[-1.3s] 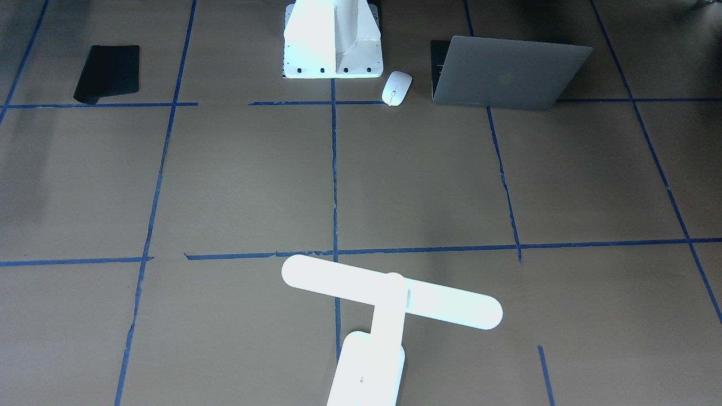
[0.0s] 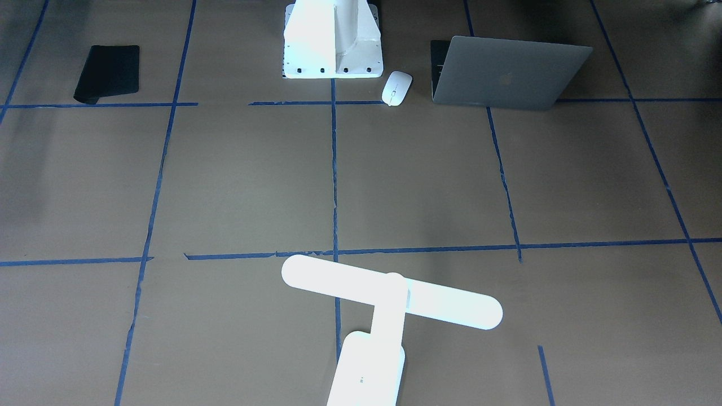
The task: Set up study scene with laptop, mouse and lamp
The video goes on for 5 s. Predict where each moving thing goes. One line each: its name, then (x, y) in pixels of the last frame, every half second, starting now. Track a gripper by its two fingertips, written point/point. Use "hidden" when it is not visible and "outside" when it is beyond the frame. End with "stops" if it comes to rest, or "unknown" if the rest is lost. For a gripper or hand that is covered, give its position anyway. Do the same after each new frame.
grey laptop: (507, 72) (507, 72) (507, 72) (507, 72) (507, 72) (507, 72) (507, 72) (507, 72) (509, 71) (529, 94) (508, 140)
robot's left gripper: outside outside/(700, 113) (668, 87)/(630, 83) (619, 42)/(584, 48) (573, 30)/(545, 45) (537, 19)/(518, 43) (514, 21)/(501, 47) (513, 37)/(505, 56) (514, 53)/(511, 62) (531, 75)/(531, 77) (532, 125)/(532, 127)

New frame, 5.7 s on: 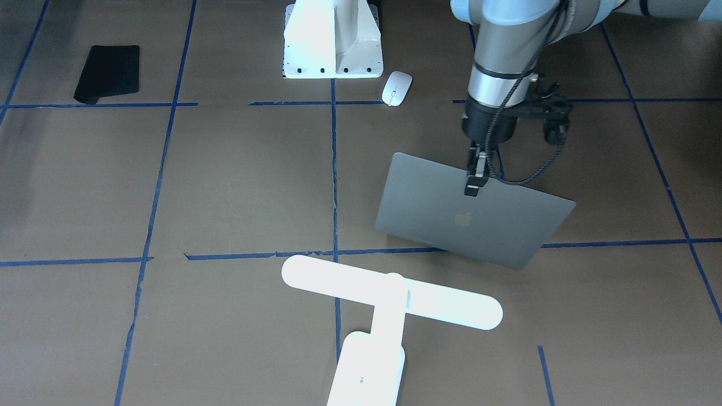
grey laptop: (470, 211) (411, 209) (381, 211) (366, 215) (351, 219) stops
robot's left gripper: (470, 192)/(470, 194) (409, 197)/(409, 199) (356, 198)/(357, 200) (348, 212)/(348, 215) (347, 216)/(347, 221) (348, 207)/(347, 232) (352, 197)/(349, 227) (376, 169)/(371, 196) (405, 147)/(396, 171) (415, 143)/(406, 166) (416, 143)/(407, 166)
robot's right gripper: outside outside outside outside outside outside outside (23, 136)/outside (69, 107)/(33, 114) (76, 91)/(42, 94) (87, 92)/(53, 94)

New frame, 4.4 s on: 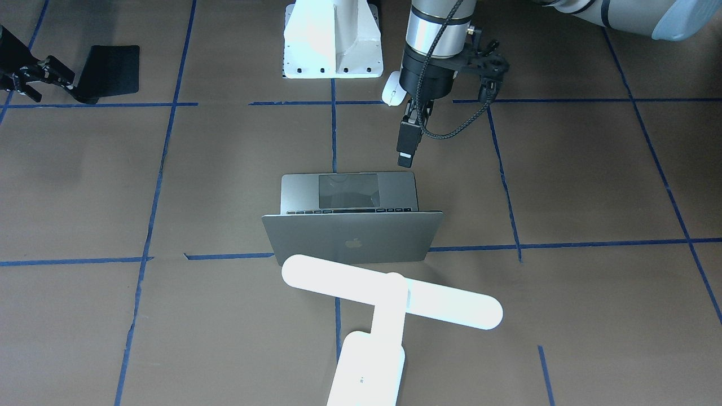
black mouse pad: (109, 72) (109, 72) (109, 72) (113, 74) (126, 80) (139, 86) (154, 101) (177, 139) (200, 178) (219, 208) (223, 216)
robot's left gripper: (413, 142)/(404, 166) (416, 143)/(407, 166) (417, 143)/(408, 166) (418, 144)/(409, 167) (424, 142)/(414, 164) (439, 102)/(417, 122) (438, 75)/(406, 87) (433, 67)/(399, 75) (430, 68)/(393, 69) (430, 66)/(392, 64) (426, 62)/(390, 58)
robot's right gripper: (73, 93)/(38, 97) (87, 91)/(52, 93) (88, 93)/(58, 94) (86, 92)/(80, 93) (89, 90)/(89, 90) (112, 96)/(111, 96) (130, 119)/(129, 119) (154, 164)/(153, 164) (173, 209)/(172, 209) (189, 233)/(188, 233) (194, 242)/(193, 242)

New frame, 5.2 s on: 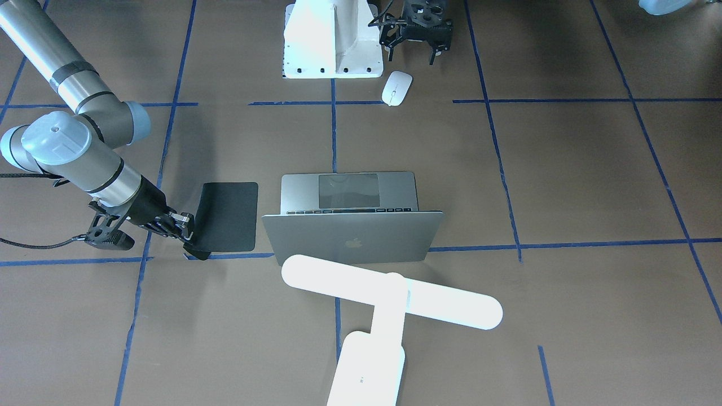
white computer mouse: (396, 88) (396, 88) (396, 88) (396, 88) (396, 88) (396, 88) (396, 89) (390, 91) (366, 98) (311, 129) (269, 158)
robot's left gripper: (424, 62)/(388, 56) (419, 75)/(387, 63) (406, 88)/(375, 74) (410, 91)/(380, 78) (412, 93)/(382, 81) (413, 94)/(383, 82) (408, 94)/(388, 86) (405, 96)/(385, 88) (378, 104)/(356, 94) (329, 132)/(304, 124) (274, 167)/(249, 161)
robot's right gripper: (193, 244)/(191, 244) (184, 245)/(161, 243) (178, 242)/(147, 241) (178, 241)/(147, 240) (178, 240)/(147, 240) (179, 239)/(147, 239) (178, 239)/(147, 238) (175, 234)/(143, 235) (134, 231)/(104, 230) (102, 232)/(75, 229) (96, 232)/(70, 229)

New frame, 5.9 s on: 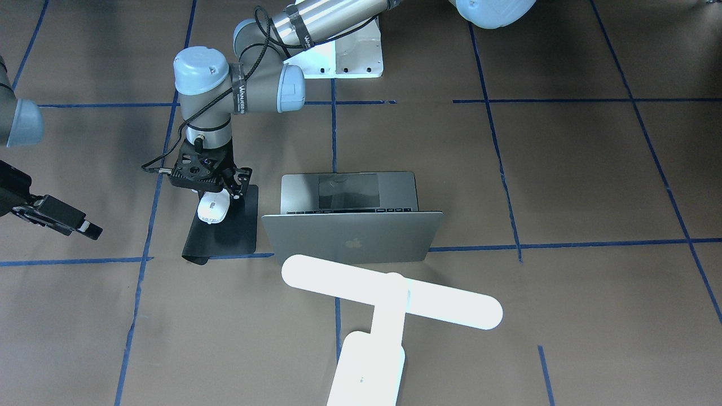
white computer mouse: (215, 202) (220, 213) (224, 224) stops
robot's left gripper: (231, 203)/(204, 198) (235, 218)/(208, 214) (244, 221)/(206, 217) (240, 217)/(197, 213) (227, 207)/(182, 201) (259, 180)/(213, 171) (327, 169)/(283, 157) (421, 167)/(380, 153) (553, 178)/(513, 164) (694, 173)/(650, 161) outside
robot's right gripper: (99, 233)/(72, 230) (102, 233)/(75, 229) (104, 232)/(77, 229) (106, 231)/(79, 229) (86, 235)/(60, 231) (36, 222)/(6, 224) outside outside outside outside outside

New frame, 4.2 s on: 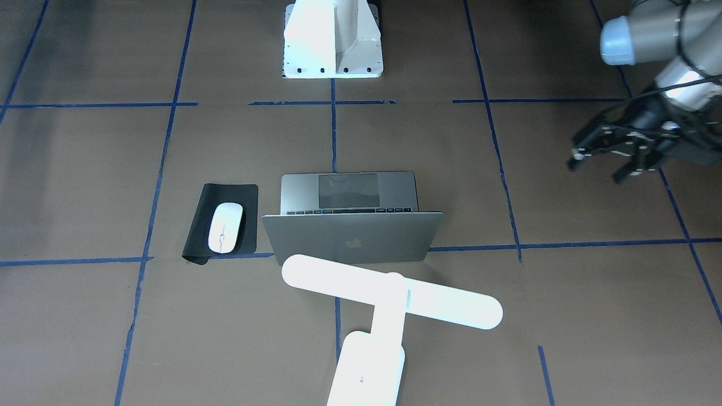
robot's left gripper: (610, 181)/(569, 169) outside/(693, 153) outside outside outside outside outside outside outside outside outside

